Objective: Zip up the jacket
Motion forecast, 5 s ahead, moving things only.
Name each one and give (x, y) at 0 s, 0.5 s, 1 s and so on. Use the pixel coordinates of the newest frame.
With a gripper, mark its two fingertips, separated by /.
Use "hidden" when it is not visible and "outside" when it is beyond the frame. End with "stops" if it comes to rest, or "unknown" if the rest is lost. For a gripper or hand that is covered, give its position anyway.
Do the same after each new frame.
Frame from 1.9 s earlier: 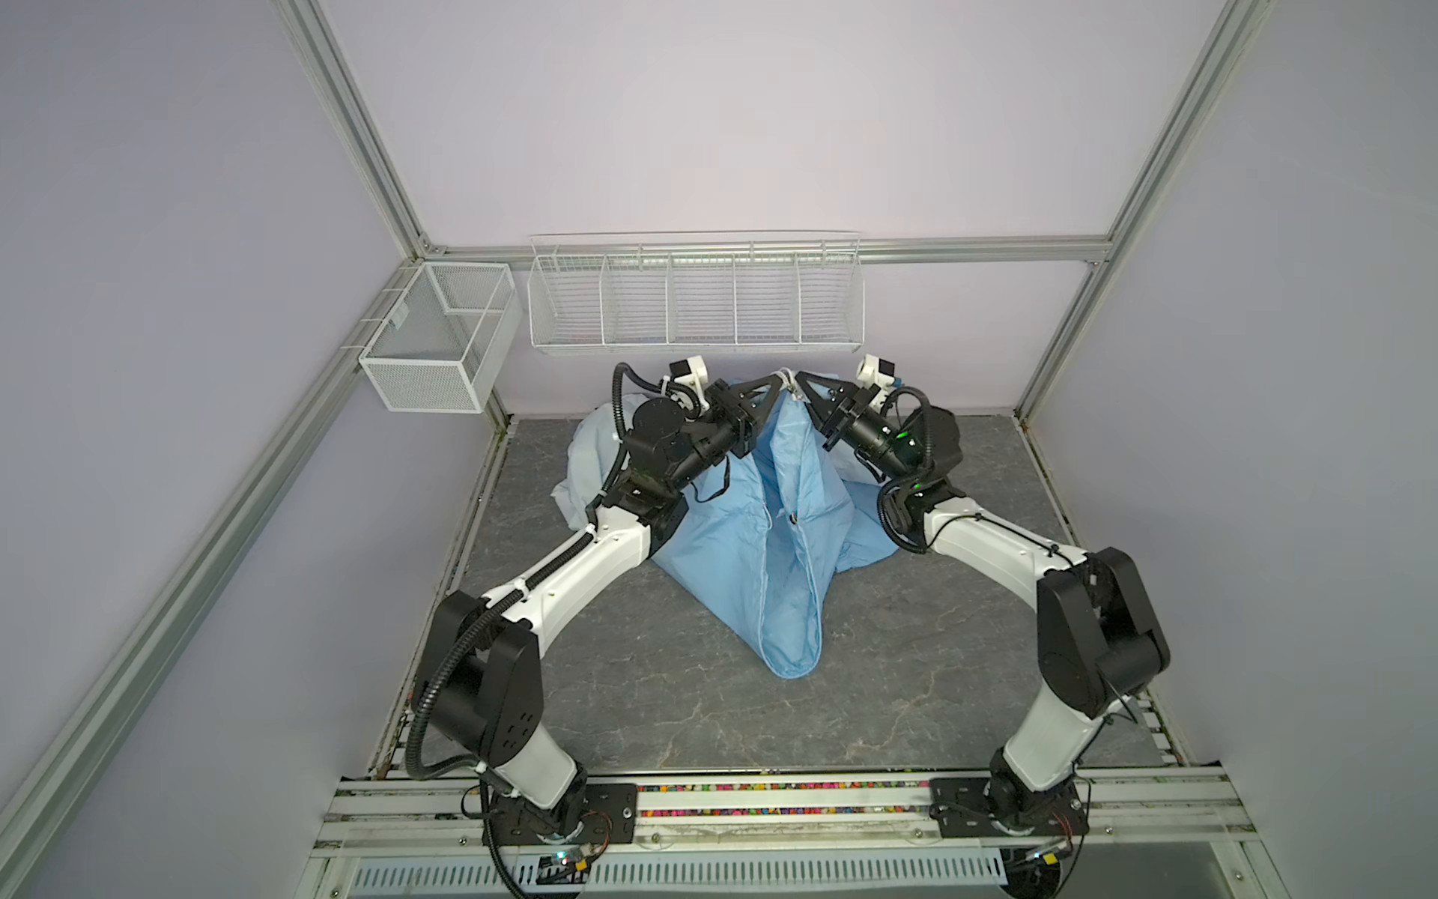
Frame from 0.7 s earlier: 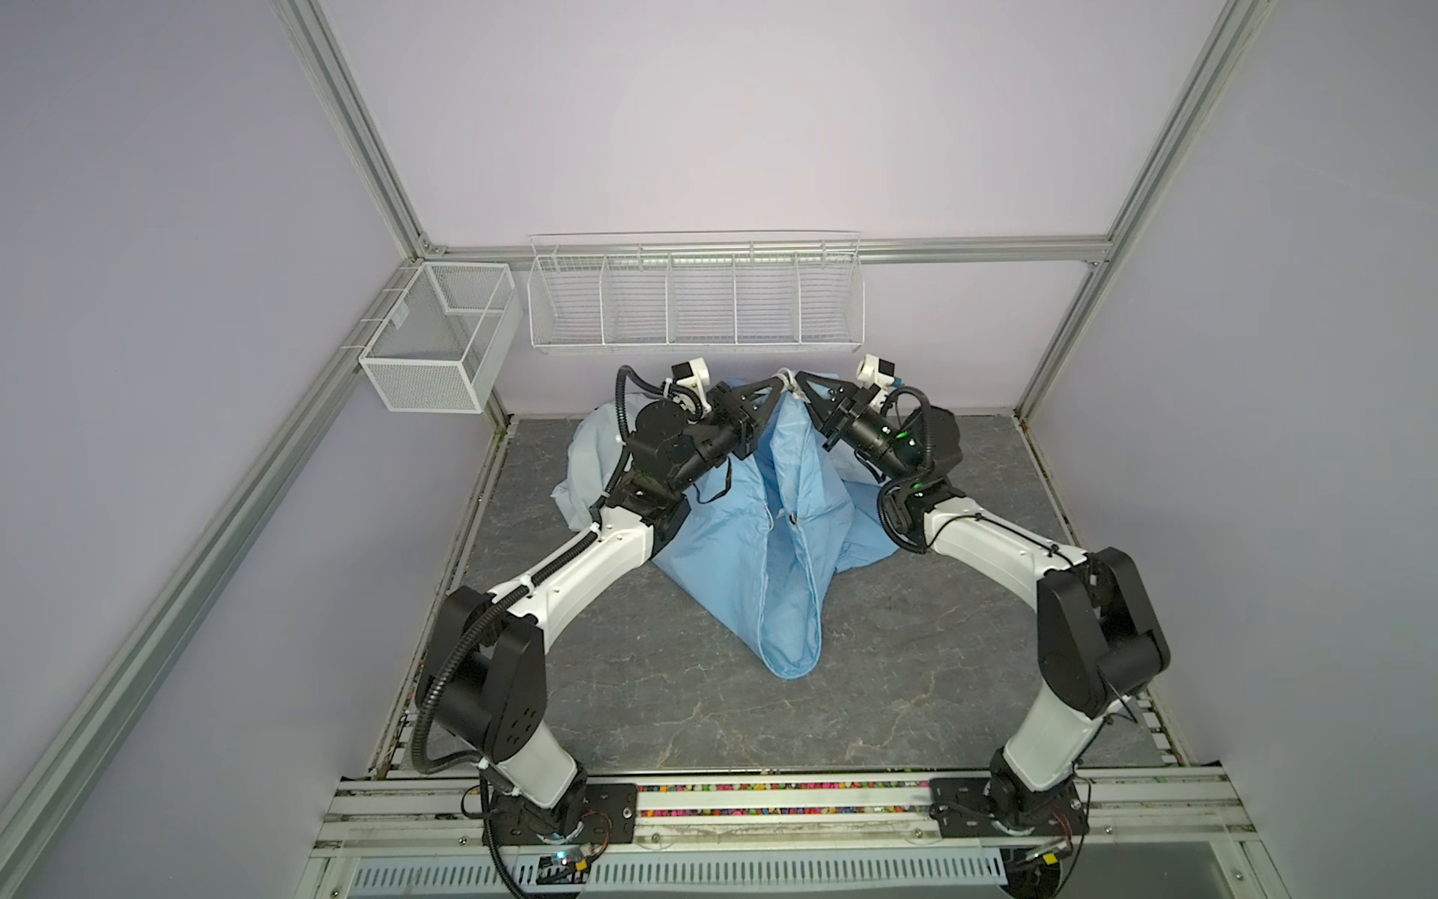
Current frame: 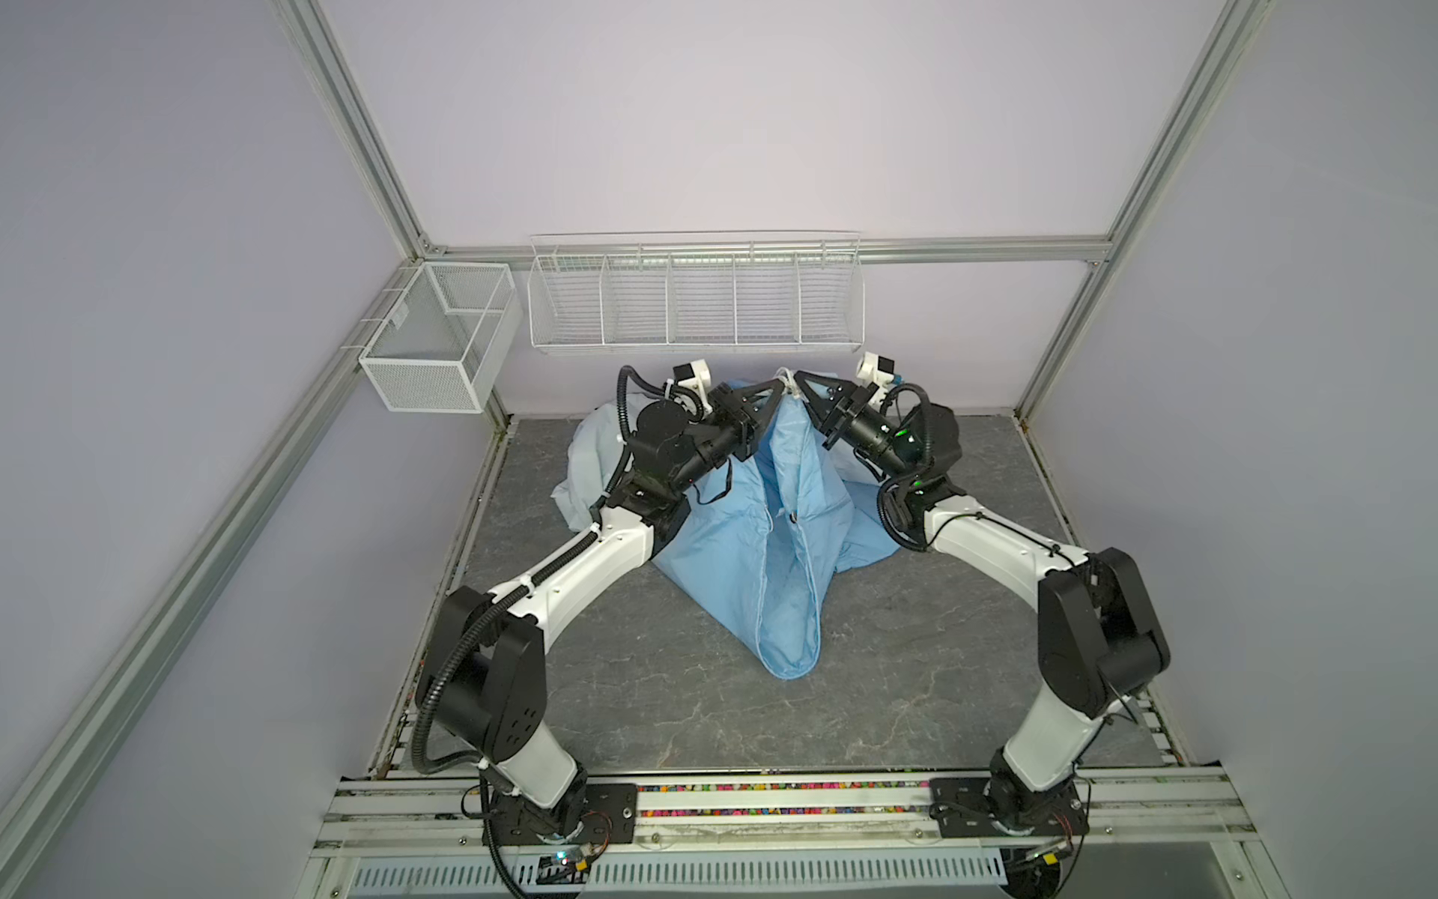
robot's left gripper: (783, 388)/(784, 387) (784, 389)/(784, 388) (784, 388)/(784, 387) (785, 374)/(785, 373) (793, 372)/(792, 371) (800, 382)/(800, 381) (801, 376)/(801, 375) (803, 375)/(803, 373) (795, 394)/(796, 393) (775, 467)/(775, 466) (771, 538)/(772, 537)
robot's right gripper: (795, 374)/(794, 376) (794, 377)/(793, 378) (795, 368)/(794, 370) (795, 361)/(794, 363) (798, 354)/(797, 356) (803, 354)/(802, 356) (806, 358)/(805, 360) (807, 359)/(806, 361) (833, 354)/(834, 356) (803, 522)/(804, 523) (811, 605)/(815, 607)

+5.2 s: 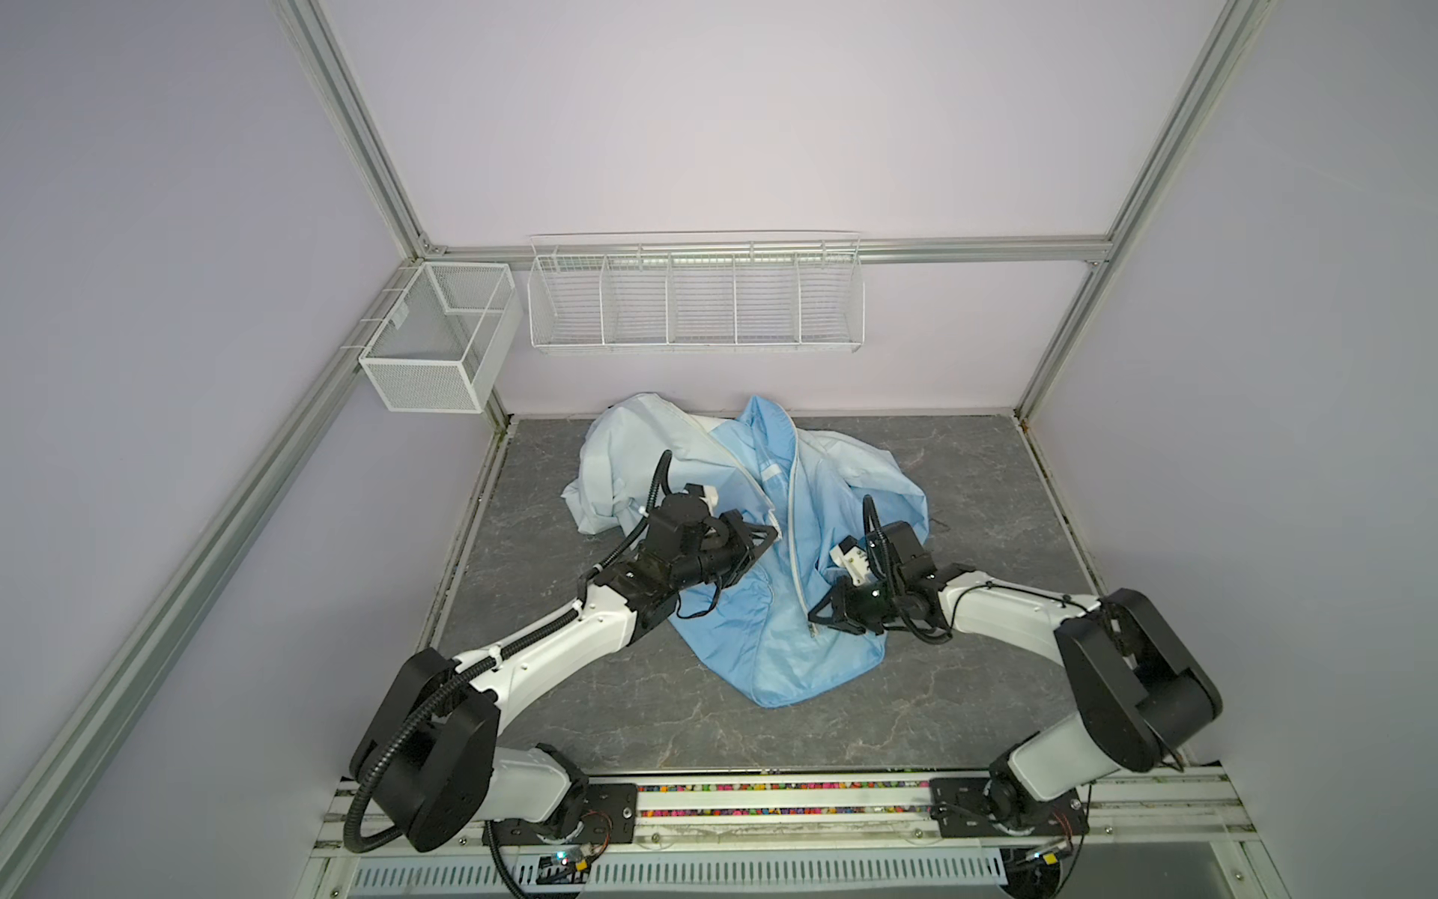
robot's left gripper: (773, 535)/(774, 534) (777, 532)/(778, 532) (778, 532)/(779, 531) (778, 531)/(779, 530) (776, 534)/(777, 533) (761, 539)/(761, 538) (756, 546)/(756, 545) (752, 545)/(752, 544) (752, 545)/(752, 544) (747, 545)/(748, 544) (733, 476)/(734, 475)
robot's right gripper: (808, 618)/(813, 620) (802, 623)/(814, 627) (793, 625)/(811, 629) (782, 633)/(805, 635) (792, 637)/(805, 639) (778, 635)/(815, 632) (779, 634)/(810, 628) (792, 632)/(806, 630) (792, 628)/(804, 626) (799, 613)/(801, 613) (794, 508)/(796, 508)

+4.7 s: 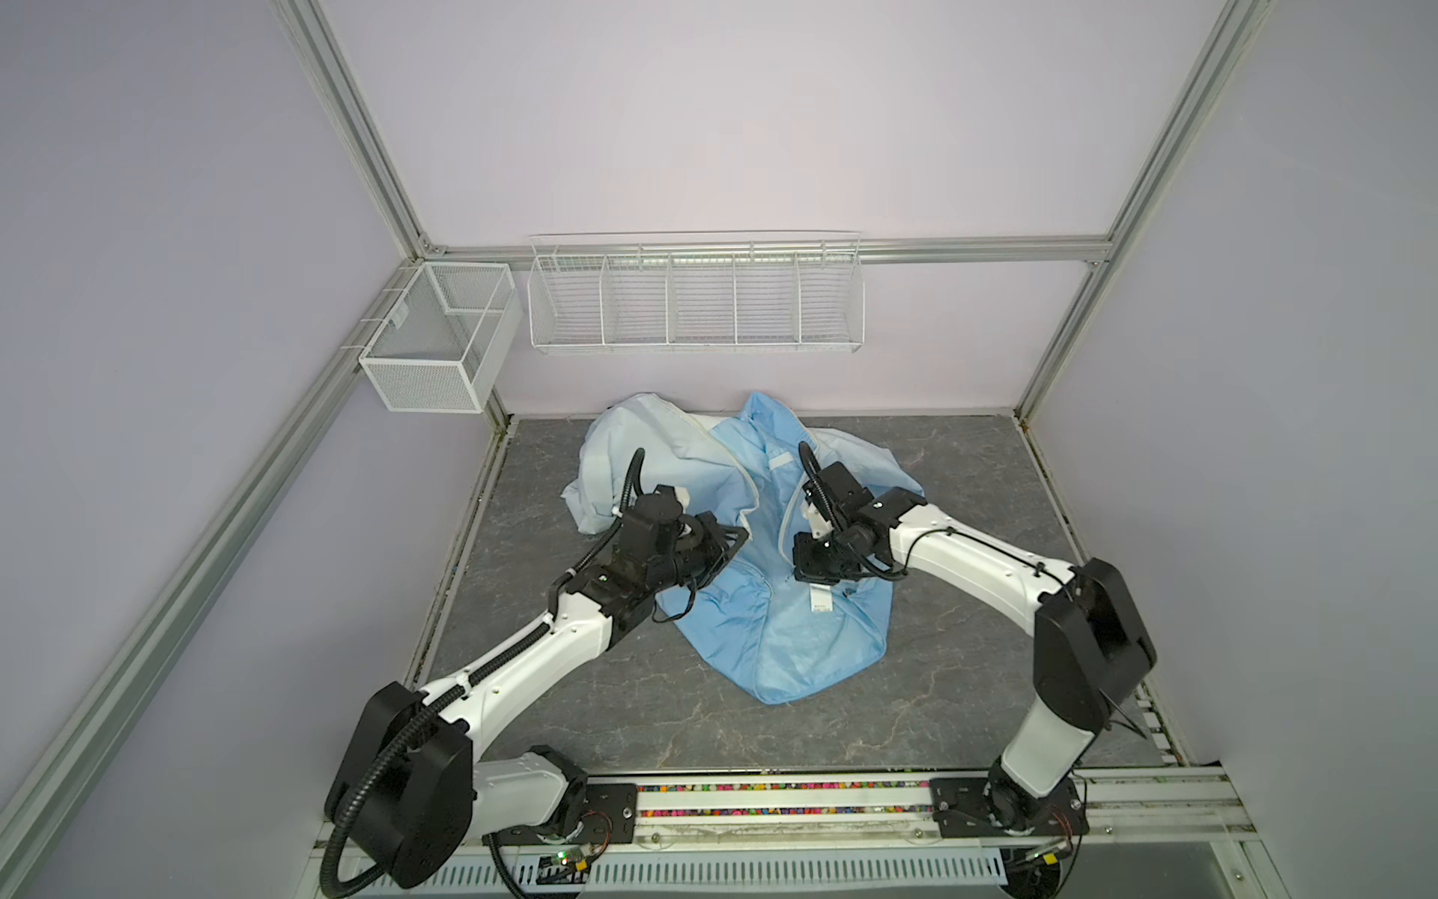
light blue jacket: (748, 528) (757, 530) (758, 520) (759, 510) stops
robot's left gripper: (743, 536)/(744, 535) (723, 443)/(724, 442) (698, 373)/(698, 372) (710, 351)/(710, 351) (732, 368)/(732, 368) (739, 365)/(739, 364) (745, 367)/(745, 367) (745, 364)/(745, 363) (747, 366)/(747, 365) (752, 372)/(752, 372) (762, 395)/(762, 394)
robot's right gripper: (796, 577)/(799, 578) (797, 461)/(799, 462) (774, 366)/(774, 367) (772, 350)/(772, 351) (758, 390)/(758, 390) (762, 374)/(762, 374) (766, 372)/(765, 372) (765, 378)/(764, 379) (765, 379)/(764, 379) (768, 378)/(767, 379) (775, 384)/(775, 385)

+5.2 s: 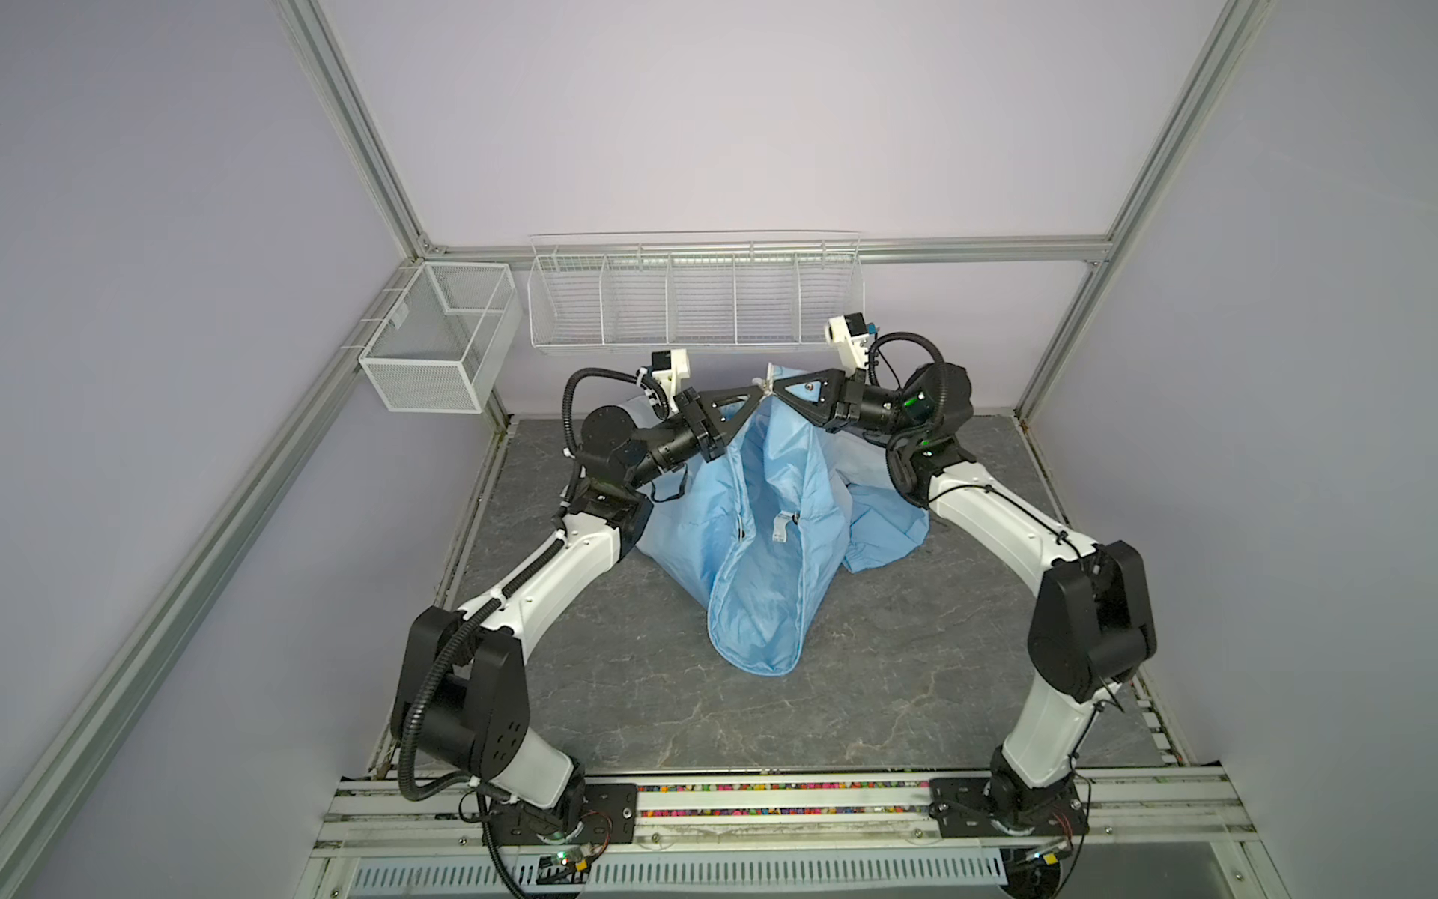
robot's left gripper: (762, 397)/(762, 396) (761, 394)/(761, 393) (760, 403)/(760, 403) (757, 416)/(757, 415) (756, 440)/(756, 439) (757, 436)/(757, 435) (761, 451)/(761, 450) (763, 458)/(763, 457) (762, 463)/(763, 462) (758, 465)/(758, 464) (749, 478)/(748, 456)
robot's right gripper: (774, 385)/(774, 385) (771, 390)/(771, 391) (773, 386)/(772, 387) (768, 395)/(768, 396) (766, 418)/(766, 420) (765, 421)/(765, 423) (769, 412)/(770, 420) (768, 405)/(770, 422) (758, 423)/(759, 434) (757, 420)/(757, 423) (758, 415)/(758, 417)

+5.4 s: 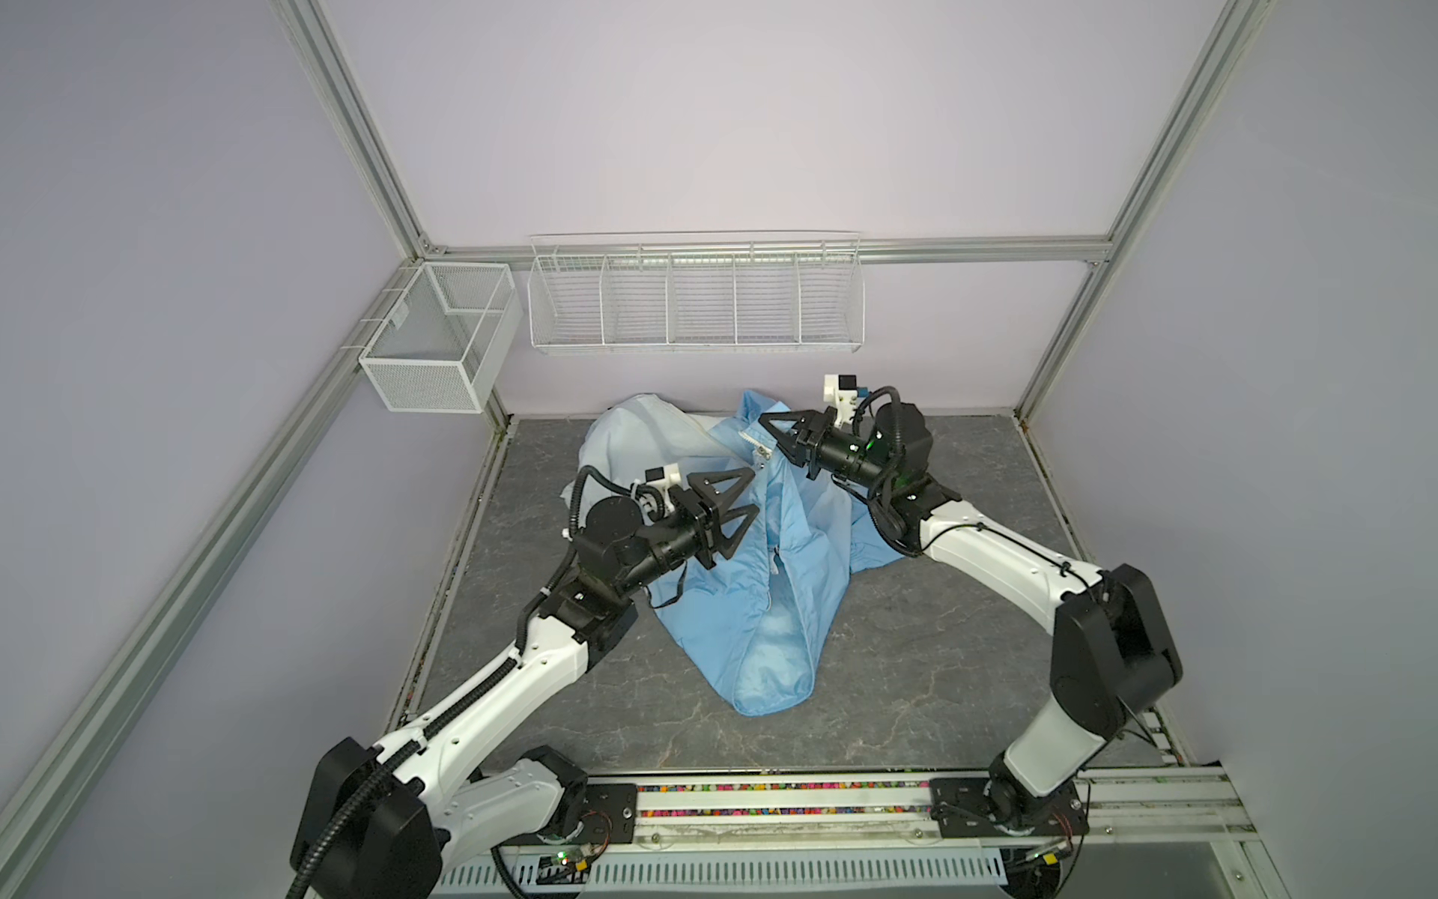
robot's left gripper: (754, 506)/(750, 474) (777, 507)/(766, 476) (789, 496)/(779, 478) (726, 571)/(729, 539) (692, 604)/(698, 583) (684, 602)/(685, 601) (658, 568)/(658, 567) (619, 536)/(620, 534) (696, 564)/(703, 551) (785, 589)/(794, 571) (812, 591)/(823, 561)
robot's right gripper: (759, 417)/(759, 419) (766, 430)/(767, 431) (783, 433)/(783, 435) (814, 462)/(815, 464) (859, 567)/(879, 584) (865, 528)/(891, 544) (809, 562)/(831, 575) (815, 568)/(839, 583) (792, 513)/(815, 523) (804, 556)/(827, 564) (800, 551)/(805, 555)

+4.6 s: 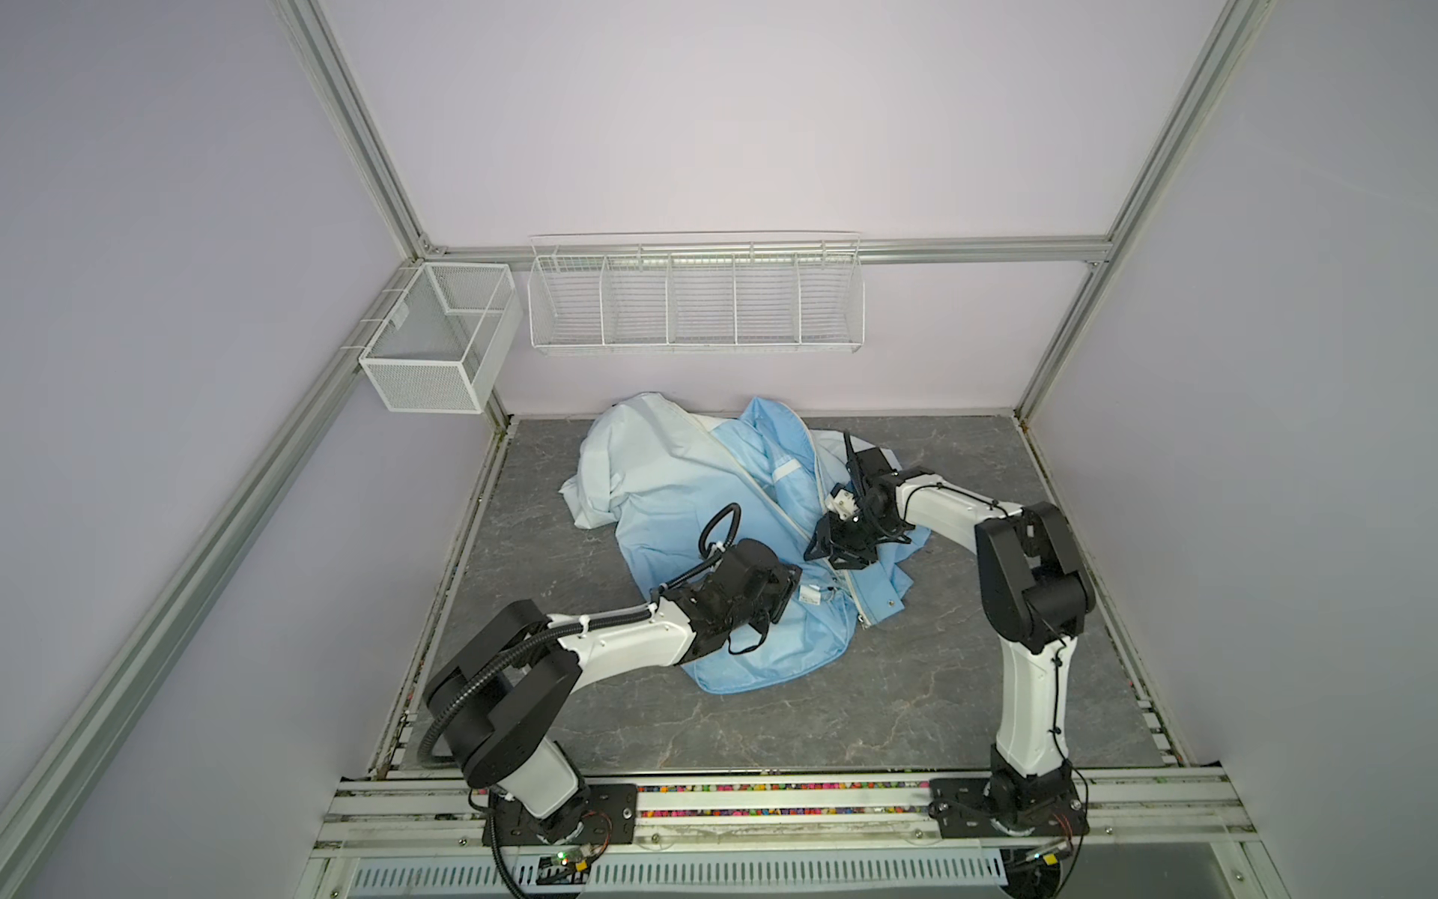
robot's left gripper: (789, 589)/(799, 570) (815, 587)/(824, 557) (803, 579)/(809, 559) (811, 565)/(818, 548) (815, 563)/(822, 547) (815, 564)/(824, 550) (817, 567)/(824, 558) (818, 570)/(829, 557) (838, 600)/(851, 587) (796, 584)/(813, 570) (801, 575)/(819, 562)
robot's right gripper: (805, 558)/(826, 566) (798, 547)/(801, 549) (795, 554)/(797, 555) (801, 558)/(802, 559) (806, 556)/(808, 557) (809, 557)/(810, 558) (813, 561)/(814, 562) (814, 564)/(815, 565) (792, 553)/(794, 554) stops

